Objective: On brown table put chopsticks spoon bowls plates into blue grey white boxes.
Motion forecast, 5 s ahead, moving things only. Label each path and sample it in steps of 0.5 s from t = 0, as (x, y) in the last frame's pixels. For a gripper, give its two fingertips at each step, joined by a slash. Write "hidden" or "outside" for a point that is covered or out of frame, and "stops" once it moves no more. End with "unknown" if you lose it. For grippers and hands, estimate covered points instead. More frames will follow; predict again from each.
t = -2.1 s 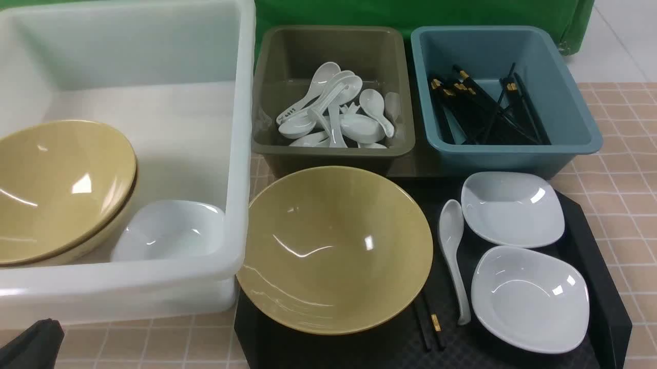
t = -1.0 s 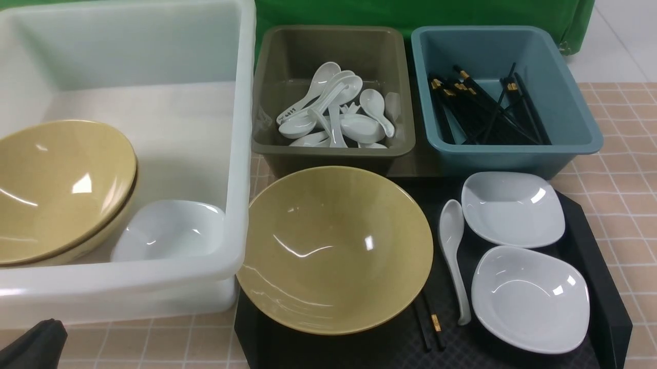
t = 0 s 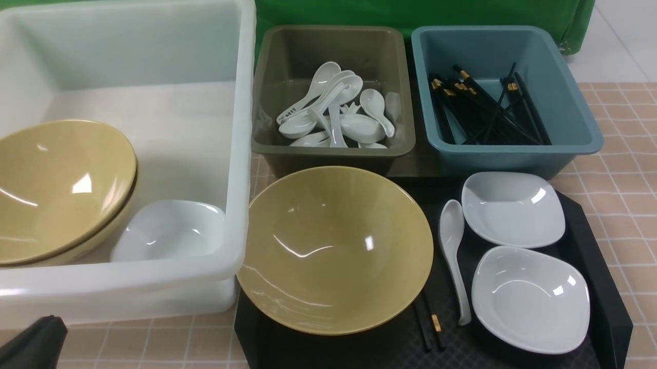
large yellow bowl: (335, 250) (335, 250) (335, 250) (335, 250) (335, 250) (357, 254) (374, 257) (374, 257) (383, 261) (405, 206) (282, 137)
robot's left gripper: (55, 329)/(55, 329) outside outside (81, 65)/(81, 65) (348, 193)/(348, 193) (412, 266)/(412, 266) (378, 201)/(392, 213) (300, 182)/(335, 207) (315, 222)/(338, 237) (327, 167)/(328, 167) (220, 12)/(221, 12)
robot's right gripper: outside outside outside outside (639, 257)/(642, 254) (634, 246)/(637, 244) stops

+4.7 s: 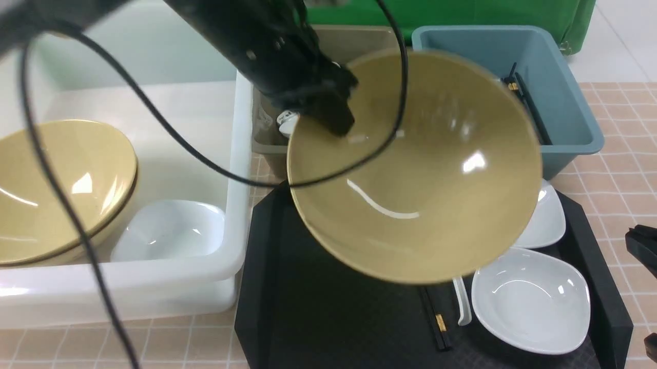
large yellow bowl: (415, 166) (193, 118) (23, 98) (52, 171) (53, 178) stops
robot's left gripper: (338, 119)/(339, 119) outside outside outside outside outside (135, 80)/(142, 81) (77, 226)/(85, 228) (45, 211)/(53, 213) (45, 211)/(53, 213) (51, 222)/(60, 223)
robot's right gripper: (633, 244)/(638, 240) (632, 243)/(639, 238) (632, 242)/(640, 237) (631, 243)/(640, 237) (631, 243)/(641, 237) (627, 253)/(638, 248) (530, 241)/(557, 230) (527, 291)/(556, 277) (516, 308)/(519, 307) (537, 286)/(542, 284) (523, 278)/(556, 258)

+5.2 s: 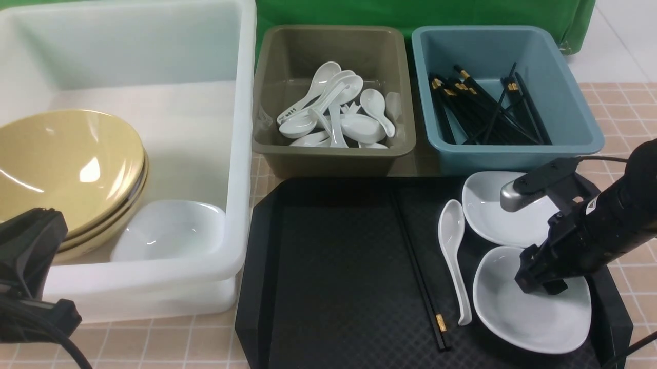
large yellow bowl: (53, 180) (53, 180) (53, 180) (53, 180) (53, 180) (53, 180) (53, 180) (53, 180) (53, 180) (48, 181) (35, 183)
small white square dish: (531, 299) (519, 278) (364, 168) (157, 191) (170, 212) (162, 217) (162, 217) (162, 217) (162, 217) (161, 219) (158, 222)
white soup spoon: (454, 256) (454, 247) stops
robot's left gripper: (49, 219)/(58, 221) (39, 216)/(48, 217) outside/(7, 200) (9, 208)/(18, 210) (9, 209)/(19, 210) (11, 210)/(20, 211) (103, 87)/(103, 87) (186, 101)/(186, 101) (124, 119)/(124, 119) (153, 105)/(153, 105) (139, 149)/(139, 149)
robot's right gripper: (521, 288)/(553, 269) (538, 291)/(546, 286) (436, 102)/(440, 100) (189, 159)/(193, 155) (187, 186)/(198, 170) (207, 133)/(232, 100) (399, 126)/(414, 108) (573, 286)/(578, 280) (589, 315)/(592, 313) (579, 305)/(582, 302) (573, 307)/(576, 304)

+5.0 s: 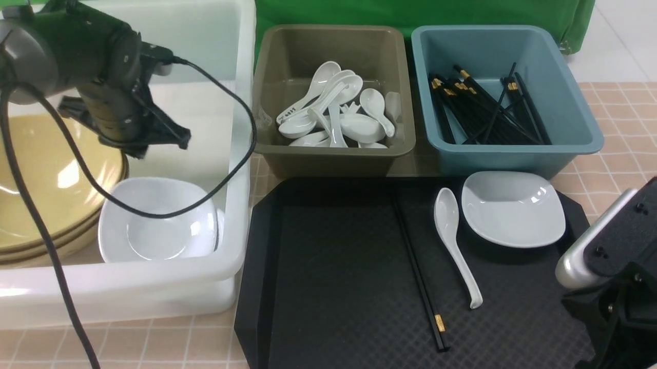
small white square dish: (158, 222) (160, 225) (157, 232) (162, 227) (167, 225) (168, 229) (170, 234) stops
small white square dish: (513, 209) (513, 209) (513, 209) (513, 209) (513, 209) (513, 209) (513, 209) (509, 214) (500, 226) (479, 211) (434, 142)
white soup spoon: (455, 242) (455, 242) (455, 242) (455, 242) (455, 242) (455, 242) (455, 242) (455, 242) (455, 242) (447, 243) (425, 245)
robot's left gripper: (139, 149)/(139, 149) (163, 148)/(163, 148) (192, 191)/(192, 191) (131, 172)/(131, 172) (93, 242)/(94, 242) (122, 232)/(123, 232) (72, 131)/(72, 131) (47, 263)/(48, 263) (43, 259)/(43, 259) (42, 255)/(42, 255) (37, 246)/(37, 246)
robot's right gripper: (573, 307)/(576, 304) (570, 306)/(573, 302) (569, 305)/(572, 301) (569, 304)/(572, 301) (569, 304)/(572, 301) (569, 306)/(573, 302) (554, 230)/(565, 225) (496, 225)/(498, 224) (491, 224)/(496, 222) (499, 252)/(535, 248) (515, 182)/(520, 180)

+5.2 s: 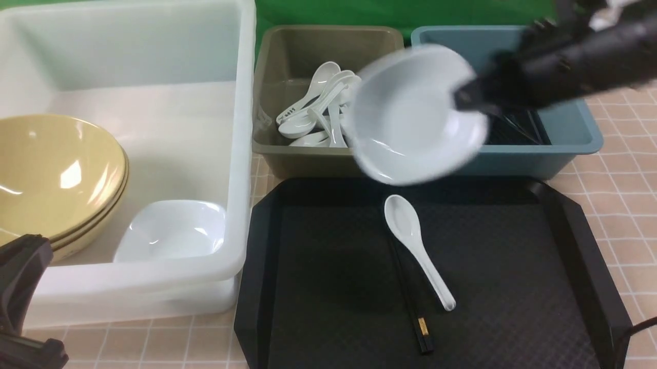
small white square dish: (416, 115) (238, 138) (194, 197) (167, 232) stops
white soup spoon: (416, 246) (415, 247) (415, 247) (413, 248) (408, 251) (381, 214) (347, 166) (313, 118) stops
pair of black chopsticks: (403, 275) (403, 275) (403, 275) (401, 276) (396, 280) (391, 281) (386, 280) (381, 280) (381, 280) (385, 282) (414, 241)
robot's left gripper: (37, 246)/(37, 246) (36, 246)/(37, 246) (35, 246)/(36, 246) (36, 246)/(36, 246) (45, 249)/(45, 249) (44, 247)/(44, 247) (39, 246)/(39, 246) (22, 243)/(22, 243) stops
robot's right gripper: (448, 102)/(452, 101) (195, 183)/(200, 179) (192, 182)/(220, 152) (431, 263)/(458, 247) (422, 277)/(432, 270) (398, 144)/(404, 140) (338, 121)/(356, 110) (395, 210)/(410, 189) (399, 298)/(405, 268) (400, 301)/(402, 292) (424, 249)/(428, 240)

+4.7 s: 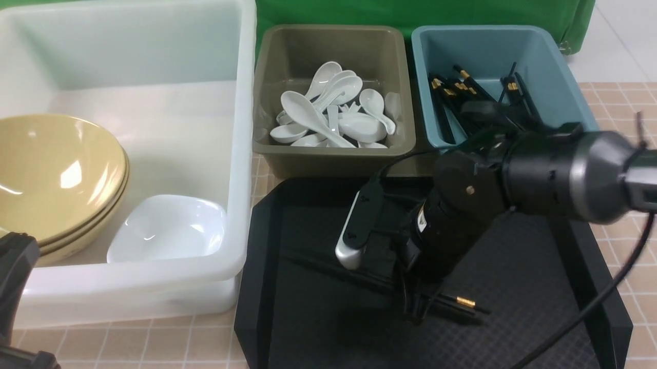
pair of black chopsticks: (388, 284) (444, 190) (527, 49) (524, 80) (521, 111) stops
robot's left gripper: (22, 244)/(22, 244) (22, 246)/(23, 246) (22, 244)/(22, 244) (21, 241)/(22, 241) (21, 241)/(22, 241) (21, 241)/(22, 241) (21, 241)/(22, 241) (21, 241)/(22, 241) (21, 241)/(22, 241) (21, 241)/(22, 241) (58, 294)/(59, 294)
robot's right gripper: (403, 293)/(406, 283) (447, 242)/(452, 233) outside (521, 22)/(547, 16) outside outside outside outside stops

